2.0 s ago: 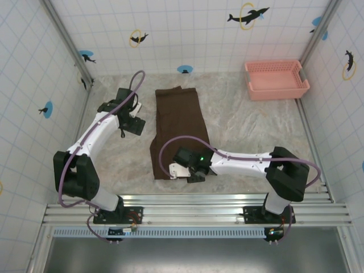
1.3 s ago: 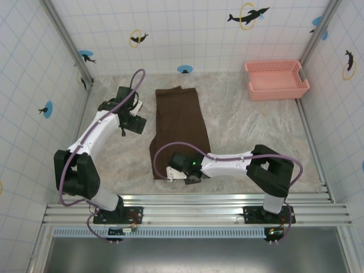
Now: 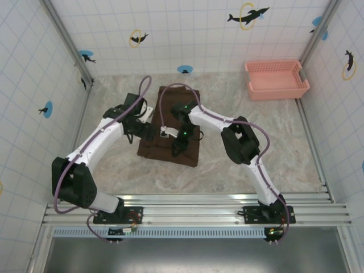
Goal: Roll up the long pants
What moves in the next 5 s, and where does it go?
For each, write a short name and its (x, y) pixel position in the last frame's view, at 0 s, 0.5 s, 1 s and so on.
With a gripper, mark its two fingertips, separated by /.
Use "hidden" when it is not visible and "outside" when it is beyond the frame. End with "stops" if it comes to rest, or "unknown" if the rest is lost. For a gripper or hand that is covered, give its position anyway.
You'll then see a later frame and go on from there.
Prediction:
brown long pants: (175, 128) (174, 127) (173, 125) (178, 120) (182, 116) (182, 115) (182, 115) (181, 115) (179, 121) (180, 126) (178, 126)
robot's left gripper: (135, 127)/(153, 134) (145, 143)/(151, 146) (155, 146)/(157, 147) (160, 139)/(162, 140) (158, 140)/(160, 141) (158, 139)/(160, 140) (158, 139)/(160, 140) (156, 139)/(159, 141) (142, 124)/(156, 132) (133, 122)/(149, 131) (142, 127)/(157, 135)
robot's right gripper: (174, 155)/(175, 154) (174, 150)/(174, 150) (173, 151)/(174, 151) (177, 147)/(183, 144) (186, 154)/(190, 138) (193, 162)/(193, 147) (187, 149)/(186, 140) (184, 148)/(183, 144) (179, 156)/(179, 153) (174, 150)/(174, 150) (168, 140)/(169, 141)

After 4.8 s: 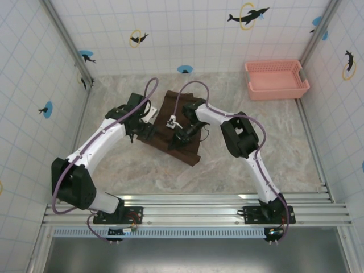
brown long pants: (178, 127) (179, 125) (179, 125) (179, 125) (179, 124) (179, 124) (179, 124) (178, 124) (175, 127) (172, 129) (171, 126)
robot's left gripper: (137, 124)/(152, 133) (147, 131)/(161, 139) (149, 127)/(164, 135) (152, 128)/(167, 135) (152, 128)/(167, 135) (150, 128)/(165, 134) (150, 129)/(165, 134) (149, 129)/(164, 135) (144, 128)/(160, 135) (132, 116)/(150, 124) (133, 126)/(150, 133)
robot's right gripper: (169, 149)/(170, 149) (175, 139)/(176, 139) (176, 141)/(176, 141) (180, 133)/(181, 139) (193, 129)/(205, 118) (180, 168)/(186, 149) (173, 167)/(175, 149) (175, 156)/(175, 147) (176, 155)/(176, 151) (170, 157)/(171, 153) (163, 148)/(164, 147)

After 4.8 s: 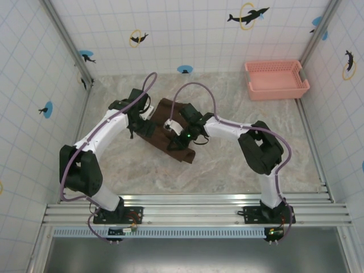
brown long pants: (170, 129) (172, 122) (173, 117) (175, 116) (178, 115) (180, 114) (180, 114) (181, 114) (184, 110) (188, 106) (191, 103)
robot's left gripper: (132, 125)/(150, 133) (134, 126)/(151, 134) (138, 125)/(155, 133) (140, 121)/(157, 128) (138, 118)/(154, 127) (141, 118)/(157, 127) (141, 118)/(157, 127) (142, 117)/(158, 126) (143, 119)/(159, 126) (126, 103)/(145, 109) (134, 114)/(152, 119)
robot's right gripper: (168, 150)/(170, 148) (159, 137)/(161, 137) (164, 132)/(166, 133) (163, 132)/(165, 133) (159, 131)/(164, 134) (159, 153)/(170, 137) (164, 161)/(170, 143) (161, 148)/(163, 139) (175, 140)/(175, 140) (190, 123)/(191, 122) (195, 123)/(196, 123)

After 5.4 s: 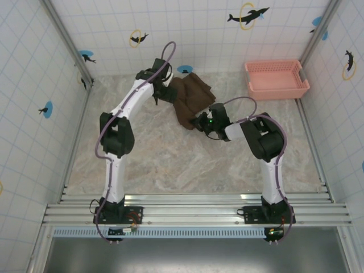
brown long pants: (191, 100) (191, 101) (187, 111) (179, 121) (178, 124) (177, 124) (180, 122) (183, 119) (185, 117) (185, 114) (176, 122)
robot's left gripper: (156, 94)/(173, 99) (168, 101)/(184, 105) (168, 112)/(177, 115) (164, 121)/(168, 122) (162, 126)/(166, 127) (162, 128)/(166, 129) (163, 128)/(166, 130) (163, 125)/(171, 127) (151, 114)/(166, 117) (144, 116)/(161, 120) (148, 114)/(165, 117)
robot's right gripper: (190, 121)/(191, 122) (188, 123)/(188, 124) (183, 134)/(183, 135) (185, 141)/(196, 134) (170, 160)/(178, 146) (159, 160)/(166, 146) (165, 151)/(168, 141) (174, 144)/(175, 142) (187, 132)/(189, 130) (182, 129)/(185, 130) (173, 138)/(175, 139)

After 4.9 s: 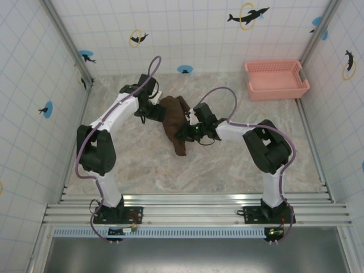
brown long pants: (177, 121) (170, 128) (170, 129) (172, 128) (174, 127) (173, 124) (170, 123) (169, 127) stops
robot's left gripper: (147, 115)/(163, 119) (155, 118)/(171, 123) (156, 119)/(171, 123) (156, 119)/(172, 123) (157, 119)/(172, 123) (155, 111)/(172, 114) (151, 109)/(169, 113) (164, 118)/(173, 120) (166, 118)/(171, 120) (166, 118)/(171, 120) (162, 116)/(168, 117)
robot's right gripper: (175, 136)/(177, 137) (169, 143)/(171, 144) (163, 151)/(177, 139) (162, 155)/(171, 140) (172, 145)/(178, 135) (171, 143)/(177, 140) (164, 136)/(168, 138) (163, 140)/(167, 144) (162, 137)/(177, 129) (164, 144)/(178, 134) (159, 141)/(172, 131)

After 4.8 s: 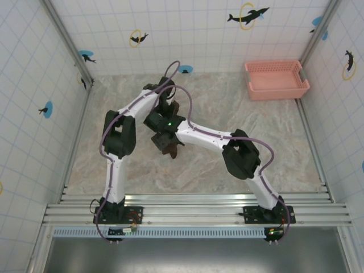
brown long pants: (168, 127) (168, 125) (172, 123) (188, 113) (203, 96) (209, 83) (225, 63) (254, 54) (268, 62) (282, 64) (284, 77)
robot's left gripper: (164, 117)/(169, 119) (162, 116)/(168, 117) (165, 113)/(180, 115) (152, 106)/(169, 106) (143, 112)/(160, 111) (146, 118)/(162, 117) (146, 119)/(163, 119) (145, 119)/(162, 119) (145, 118)/(162, 118) (147, 116)/(163, 116) (147, 115)/(164, 115)
robot's right gripper: (161, 142)/(174, 131) (162, 140)/(173, 131) (170, 137)/(175, 134) (195, 120)/(199, 121) (201, 105)/(205, 106) (203, 90)/(207, 90) (218, 74)/(223, 75) (244, 65)/(251, 66) (252, 73)/(258, 75) (263, 71)/(268, 73) (269, 65)/(279, 73)

